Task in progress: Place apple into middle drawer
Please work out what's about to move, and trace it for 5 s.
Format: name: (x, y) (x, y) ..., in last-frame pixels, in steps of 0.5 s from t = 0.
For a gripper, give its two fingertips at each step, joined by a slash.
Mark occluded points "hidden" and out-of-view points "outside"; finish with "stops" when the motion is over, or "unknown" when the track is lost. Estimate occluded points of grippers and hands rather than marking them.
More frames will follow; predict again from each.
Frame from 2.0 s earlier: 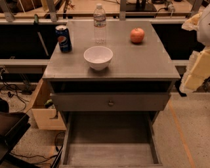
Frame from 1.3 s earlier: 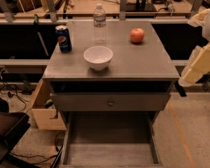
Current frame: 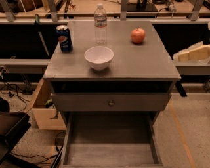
white gripper with yellow fingers: (174, 57)/(209, 25) (172, 51)/(207, 21) (165, 48)/(199, 19) (149, 38)/(178, 14) (136, 30)/(161, 10) (129, 29)/(153, 11) (128, 30)/(152, 14) (129, 33)/(151, 20) (128, 37)/(149, 25) (127, 39)/(144, 29) (127, 37)/(136, 31)

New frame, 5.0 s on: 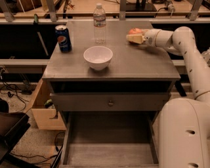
red apple: (135, 36) (134, 36) (135, 33) (137, 29) (146, 22) (163, 23) (175, 38) (183, 66) (185, 76) (181, 81) (172, 89)
white gripper with yellow fingers: (127, 37)/(136, 31) (127, 37)/(134, 31) (128, 35)/(135, 28) (129, 32)/(137, 23) (137, 26)/(146, 15) (152, 28)/(163, 14) (163, 45)/(176, 28) (173, 73)/(182, 55) (175, 84)/(181, 65) (172, 89)/(177, 70) (163, 98)/(168, 78)

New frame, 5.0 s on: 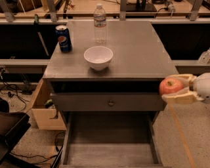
red apple: (172, 89) (157, 115) (145, 126) (134, 129) (123, 131) (108, 135) (100, 137) (96, 139) (92, 141) (89, 142) (90, 142)
white gripper with yellow fingers: (163, 98)/(168, 78) (150, 125)/(152, 106) (139, 136)/(140, 117) (129, 138)/(130, 120) (119, 140)/(120, 123) (103, 143)/(105, 127) (95, 145)/(97, 130) (91, 147)/(94, 132) (88, 149)/(90, 133) (85, 150)/(87, 134) (85, 150)/(87, 134)

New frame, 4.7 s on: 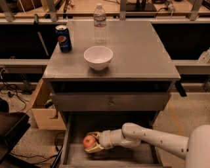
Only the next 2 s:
red apple: (90, 142) (90, 142) (90, 143) (90, 144) (90, 146)
white gripper with yellow fingers: (85, 150)/(88, 134) (85, 150)/(87, 134) (86, 153)/(88, 133) (87, 157)/(89, 130) (89, 162)/(91, 128)

